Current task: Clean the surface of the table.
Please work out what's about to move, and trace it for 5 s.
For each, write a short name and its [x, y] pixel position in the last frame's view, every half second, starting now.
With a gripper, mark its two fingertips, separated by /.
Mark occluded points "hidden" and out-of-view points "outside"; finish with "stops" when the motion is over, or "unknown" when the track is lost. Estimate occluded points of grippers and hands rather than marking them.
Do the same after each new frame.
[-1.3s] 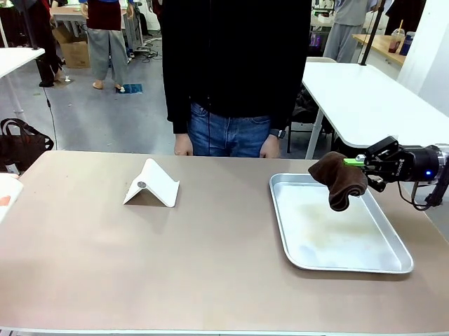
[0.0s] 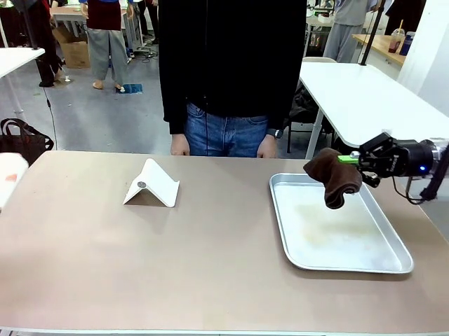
pink lint roller with black handle: [6, 181] [48, 138] [116, 151] [146, 169] [155, 168] [153, 169] [156, 167] [161, 163] [162, 168] [161, 171] [162, 173]
brown cloth: [334, 176] [288, 178] [251, 197] [245, 192] [248, 197] [246, 194] [245, 196] [244, 203] stops
robot's left gripper: outside [0, 123]/[2, 133] [93, 132]/[87, 139] [133, 148]/[126, 152] [145, 148]/[138, 151] [143, 152]/[136, 155] [148, 144]/[141, 146] [154, 143]/[147, 146] [156, 149]/[149, 152] [155, 152]/[148, 155] [156, 156]/[149, 158]
robot's right gripper: [339, 165]/[339, 161] [289, 168]/[288, 165] [251, 188]/[250, 186] [245, 184]/[243, 181] [248, 188]/[246, 185] [250, 184]/[248, 181] [245, 188]/[243, 185] [245, 195]/[242, 193] stops

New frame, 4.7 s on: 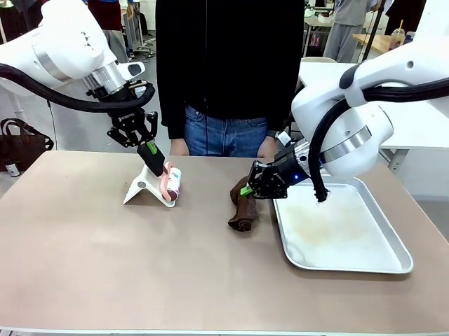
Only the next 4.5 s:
brown cloth: [243, 204] [243, 204] [245, 207] [249, 209] stops
robot's left gripper: [155, 154]/[148, 156] [156, 156]/[149, 158] [161, 152]/[138, 159] [155, 148]/[128, 156] [144, 148]/[113, 156] [119, 152]/[90, 166] [80, 164]/[66, 187] [39, 145]/[51, 174] stops
robot's right gripper: [244, 196]/[242, 194] [243, 196]/[241, 194] [252, 202]/[237, 188] [255, 204]/[236, 188] [269, 205]/[241, 193] [279, 193]/[250, 179] [301, 197]/[282, 171] [333, 206]/[336, 171] [329, 208]/[332, 173] [329, 208]/[332, 173]

